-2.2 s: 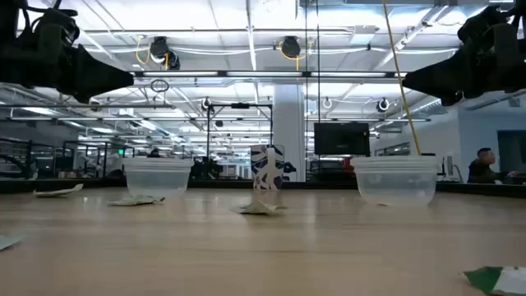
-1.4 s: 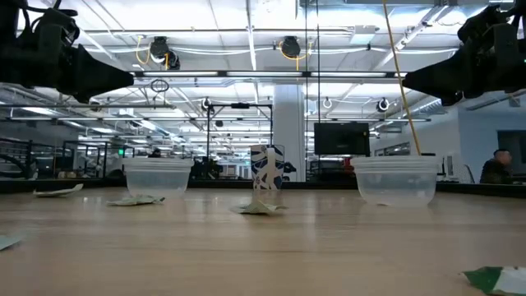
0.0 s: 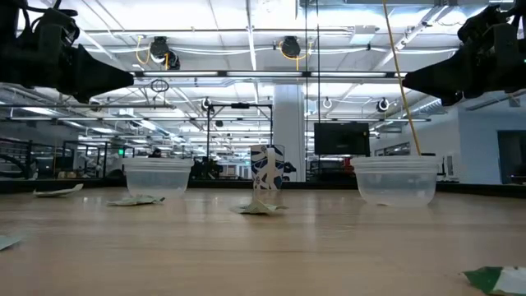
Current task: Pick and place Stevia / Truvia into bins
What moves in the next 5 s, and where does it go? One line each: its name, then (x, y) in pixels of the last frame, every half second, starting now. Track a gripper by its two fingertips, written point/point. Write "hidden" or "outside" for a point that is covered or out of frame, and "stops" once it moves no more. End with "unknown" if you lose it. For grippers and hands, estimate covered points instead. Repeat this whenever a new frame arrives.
pale sweetener packet: (58, 192) (58, 192) (58, 192) (58, 192) (58, 192) (58, 192) (58, 192) (58, 192) (58, 192) (67, 185) (95, 155)
robot's left gripper: (134, 78)/(133, 75) (134, 79)/(133, 75) (134, 79)/(133, 77) (133, 80)/(134, 80) (134, 70)/(133, 65) (132, 75)/(133, 68) (99, 78)/(102, 75) (71, 161)/(73, 162) (78, 192)/(80, 193) (73, 200)/(73, 200) (110, 153)/(110, 153)
robot's right gripper: (411, 84)/(409, 87) (411, 84)/(409, 87) (411, 84)/(409, 87) (411, 84)/(409, 87) (410, 69)/(407, 74) stops

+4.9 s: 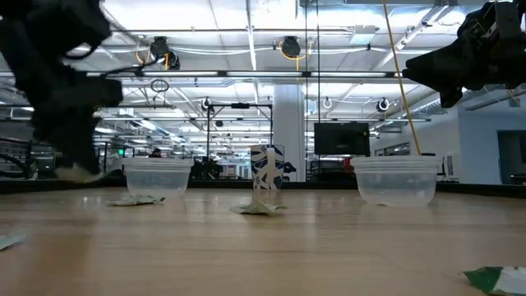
pale sweetener packet: (79, 174) (146, 107) (159, 161) (157, 180) (154, 189) stops
robot's left gripper: (100, 171)/(100, 171) (171, 86)/(171, 86) (172, 156)/(172, 156) (174, 178)/(176, 178) (177, 165)/(179, 165) (211, 74)/(212, 72) (221, 84)/(222, 83) (230, 74)/(231, 72) (234, 65)/(235, 63) (239, 53)/(240, 51) (239, 56)/(240, 55)
robot's right gripper: (411, 72)/(408, 78) (410, 67)/(408, 73) (410, 67)/(408, 73) (410, 66)/(408, 73) (410, 67)/(408, 73) (429, 43)/(421, 52) outside/(524, 101) outside outside/(521, 172) outside outside

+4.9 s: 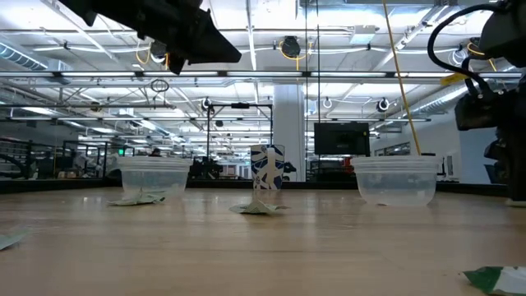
pale sweetener packet: (523, 202) (490, 146) (381, 48) (394, 105) (391, 158) (394, 173) (399, 192) stops
robot's left gripper: (239, 56)/(240, 54) (239, 57)/(240, 55) (240, 53)/(241, 51) (240, 53)/(241, 51) (240, 53)/(241, 51) (240, 53)/(241, 52) (240, 53)/(241, 52) (240, 53)/(241, 52) (241, 52)/(242, 50) (222, 44)/(222, 40) (180, 67)/(179, 62)
robot's right gripper: outside (467, 144)/(467, 144) (374, 44)/(374, 44) (383, 96)/(383, 96) (382, 153)/(382, 153) (382, 162)/(382, 162) (388, 175)/(388, 175) (388, 177)/(388, 175) (383, 129)/(382, 132) (346, 45)/(341, 52) (342, 67)/(332, 77)

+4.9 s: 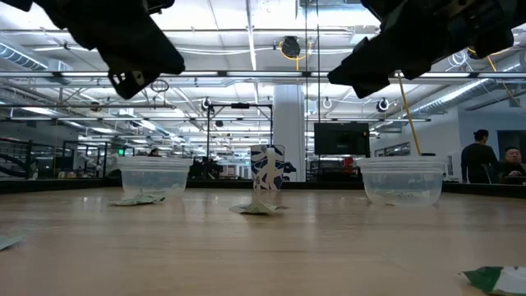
pale sweetener packet: (153, 190) (153, 190) (153, 190) (153, 190) (153, 190) (153, 190) (153, 190) (153, 190) (153, 190) (157, 187) (164, 185)
green and white sweetener packet: (136, 200) (136, 200) (136, 200) (137, 200) (139, 199) (141, 198) (149, 197) (166, 147) (154, 143) (155, 163) (158, 171)
clear plastic tub: (155, 177) (155, 177) (155, 177) (155, 177) (155, 177) (155, 177) (155, 177) (155, 177) (155, 177) (157, 172) (162, 168)
robot's left gripper: (184, 66)/(183, 62) (146, 112)/(143, 101) (133, 189)/(131, 189) (145, 179)/(145, 180) (146, 187)/(147, 190) (137, 203)/(139, 207) (137, 207)/(137, 207) (177, 149)/(177, 149) (137, 133)/(137, 133) (161, 158)/(161, 158) (144, 171)/(144, 171)
robot's right gripper: (348, 70)/(337, 79) (336, 81)/(327, 89) (337, 81)/(327, 89) (338, 86)/(328, 93) (339, 89)/(329, 96) stops

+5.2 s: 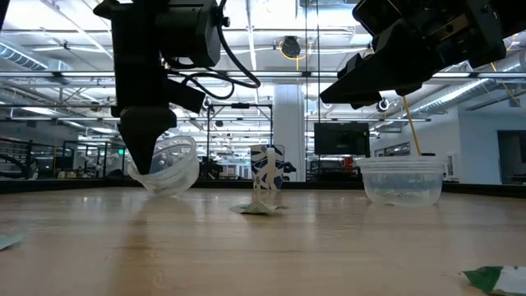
pale sweetener packet: (167, 184) (176, 188) (185, 188) stops
green and white sweetener packet: (159, 173) (172, 183) (183, 185) stops
pale sweetener packet: (258, 208) (258, 208) (258, 208) (258, 208) (258, 208) (258, 208) (258, 208) (250, 206) (242, 205) (288, 113) (390, 147)
clear plastic tub: (164, 167) (177, 175) (185, 177) stops
robot's left gripper: (144, 170)/(145, 172) (156, 155)/(156, 155) (182, 123)/(185, 123) (204, 58)/(206, 58) (209, 49)/(209, 49) (216, 45)/(218, 44) (225, 42)/(227, 41) stops
robot's right gripper: (340, 91)/(330, 98) (340, 91)/(330, 98) (340, 92)/(331, 98) (351, 66)/(332, 77) (276, 161)/(271, 161) (289, 185)/(283, 181) (284, 198)/(278, 192) (284, 206)/(280, 199) (284, 206)/(284, 205) (312, 105)/(312, 105) (401, 121)/(401, 121)

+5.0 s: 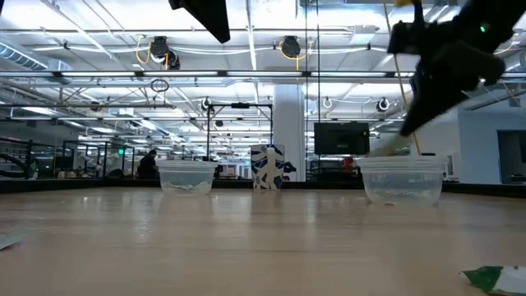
pale sweetener packet: (390, 147) (396, 169) (401, 191) stops
green and white sweetener packet: hidden hidden hidden hidden hidden hidden hidden hidden (134, 152) (174, 151) (187, 158)
robot's left gripper: (225, 42)/(227, 41) (225, 42)/(227, 41) (218, 43)/(219, 42) (114, 0)/outside outside outside outside outside (142, 149)/(144, 149) (188, 138)/(190, 138) (190, 153)/(192, 153)
robot's right gripper: (401, 121)/(401, 121) (411, 142)/(411, 142) (404, 145)/(402, 145) (364, 85)/(362, 88) (373, 113)/(370, 115) (355, 86)/(352, 89) (354, 84)/(351, 87) (352, 80)/(349, 83) (343, 72)/(341, 75) (340, 76)/(339, 79) (341, 78)/(340, 81)

